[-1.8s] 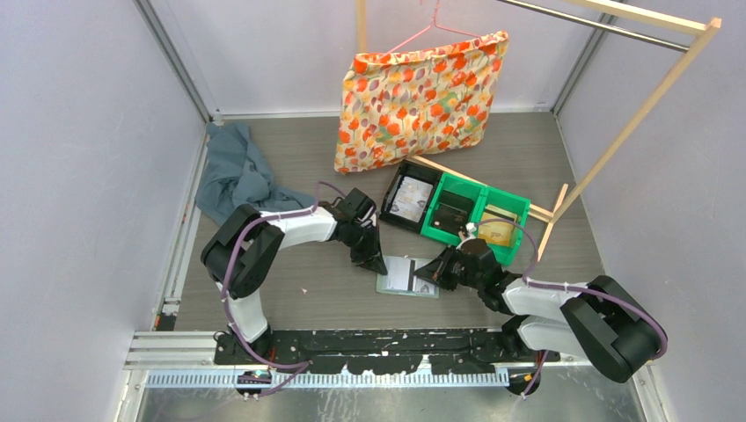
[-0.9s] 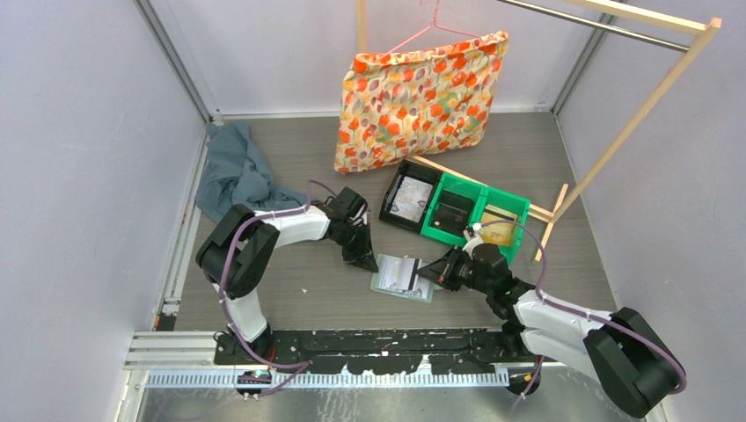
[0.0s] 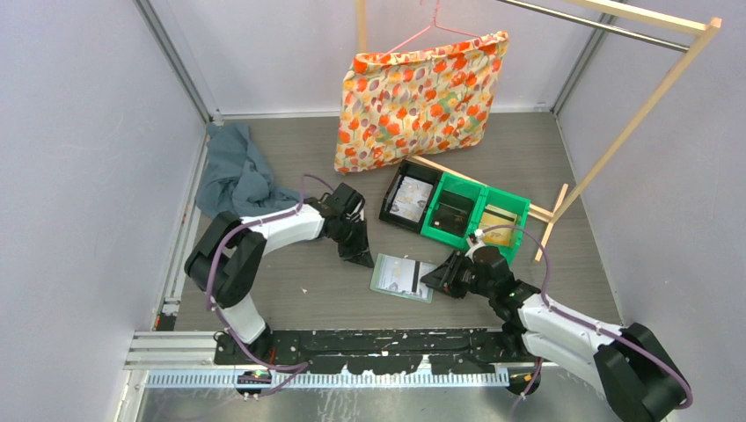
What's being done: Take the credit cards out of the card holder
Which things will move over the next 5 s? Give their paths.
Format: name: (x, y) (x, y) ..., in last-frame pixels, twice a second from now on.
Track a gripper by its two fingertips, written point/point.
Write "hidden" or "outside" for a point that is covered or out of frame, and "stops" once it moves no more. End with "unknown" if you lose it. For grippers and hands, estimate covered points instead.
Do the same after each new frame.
silver card with black stripe: (404, 275) (404, 275) (404, 275) (404, 275) (404, 275) (405, 275) (408, 276) (412, 277) (417, 277) (437, 241) hidden
robot's left gripper: (373, 265)/(373, 265) (396, 268)/(396, 268) (393, 269)/(394, 269) (393, 269)/(393, 269) (388, 268)/(389, 268) (394, 269)/(394, 269) (402, 274)/(402, 274) (410, 277)/(410, 277) (410, 277)/(411, 277) (394, 252)/(398, 252) (343, 221)/(349, 220)
robot's right gripper: (422, 279)/(427, 282) (419, 274)/(424, 277) (418, 271)/(426, 277) (419, 267)/(425, 272) (419, 265)/(426, 270) (421, 264)/(429, 268) (421, 266)/(430, 271) (422, 269)/(430, 274) (427, 273)/(427, 273) (443, 254)/(443, 254) (434, 176)/(434, 176)

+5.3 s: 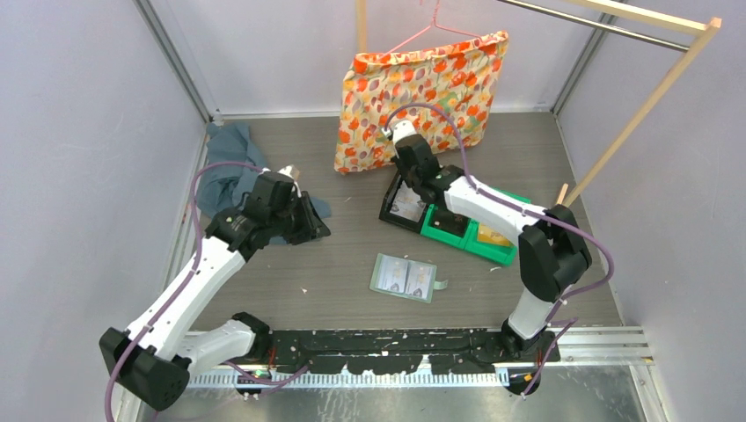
robot's left gripper: (323, 233)/(329, 231) (319, 235)/(324, 232) (322, 238)/(328, 235) (330, 242)/(335, 240) (366, 267)/(372, 266) (404, 264)/(416, 263) (402, 278)/(414, 276) (397, 282)/(408, 280) (397, 283)/(404, 281) (398, 281)/(400, 281) (394, 277)/(397, 276)
robot's right gripper: (415, 167)/(415, 167) (414, 184)/(415, 184) (407, 206)/(417, 197) (408, 182)/(428, 173) (420, 250)/(437, 253) (424, 267)/(430, 270) (426, 275)/(431, 278) (419, 273)/(424, 275) (417, 271)/(421, 274) (416, 271)/(419, 272) (412, 276)/(417, 278)

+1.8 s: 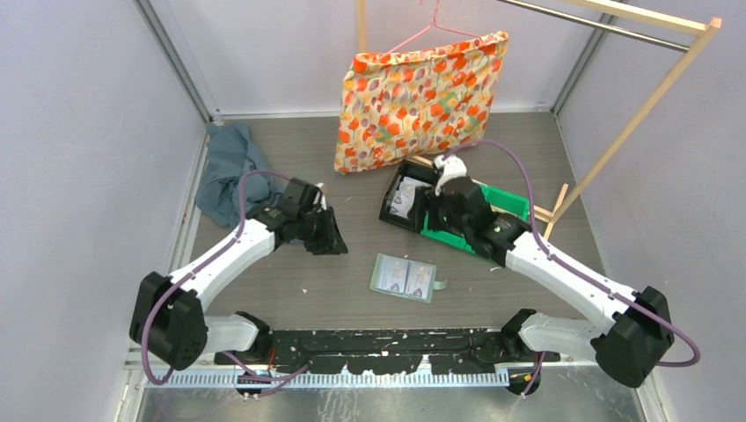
pale green card holder: (403, 279) (402, 278) (400, 278) (398, 278) (397, 278) (395, 278) (393, 278) (392, 277) stops
silver printed card: (390, 275) (389, 275) (387, 275) (385, 275) (384, 275) (382, 275) (380, 275) (379, 274) stops
robot's left gripper: (341, 252)/(347, 250) (387, 271)/(397, 269) (403, 274)/(415, 272) (400, 281)/(412, 279) (396, 283)/(407, 281) (399, 282)/(401, 281) (396, 281)/(398, 280) (395, 275)/(398, 274) (392, 276)/(396, 274) (390, 277)/(394, 275) (386, 276)/(390, 274)
robot's right gripper: (410, 214)/(433, 210) (422, 261)/(430, 264) (427, 274)/(432, 276) (421, 273)/(425, 276) (418, 272)/(422, 275) (415, 270)/(419, 273) (416, 273)/(418, 274) (414, 277)/(419, 280) (413, 282)/(416, 284) (409, 282)/(411, 283) (406, 282)/(407, 282)

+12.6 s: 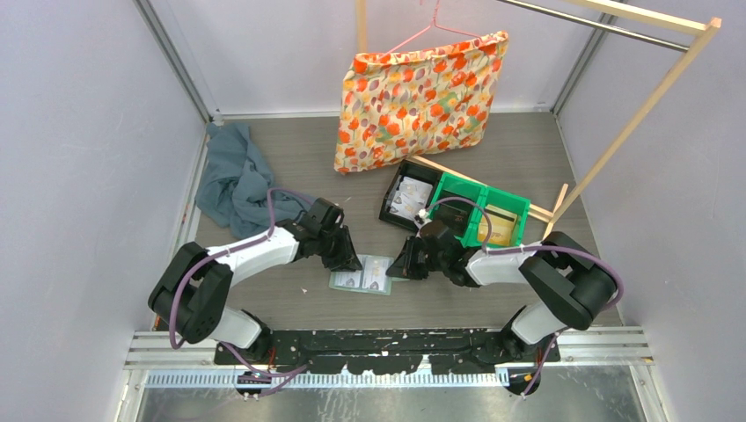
robot's right gripper: (388, 272)/(389, 273) (381, 270)/(383, 271) (380, 269)/(383, 270) (375, 266)/(382, 268) (370, 265)/(381, 270) (370, 265)/(375, 267) (370, 266)/(373, 267) (368, 266)/(369, 266) (372, 261)/(373, 261) stops

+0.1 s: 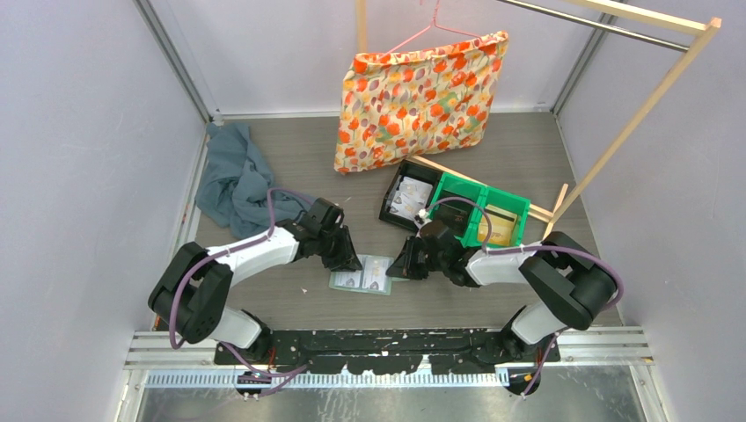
robot's right gripper: (388, 272)/(389, 273) (381, 270)/(383, 271) (380, 269)/(383, 270) (375, 266)/(382, 268) (370, 265)/(381, 270) (370, 265)/(375, 267) (370, 266)/(373, 267) (368, 266)/(369, 266) (372, 261)/(373, 261) stops

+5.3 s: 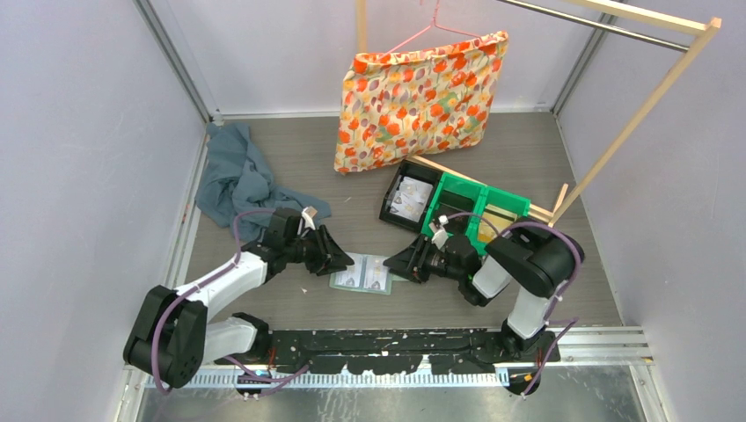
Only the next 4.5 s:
robot's right gripper: (384, 262)/(389, 268) (395, 256)/(406, 259) (391, 261)/(404, 264) stops

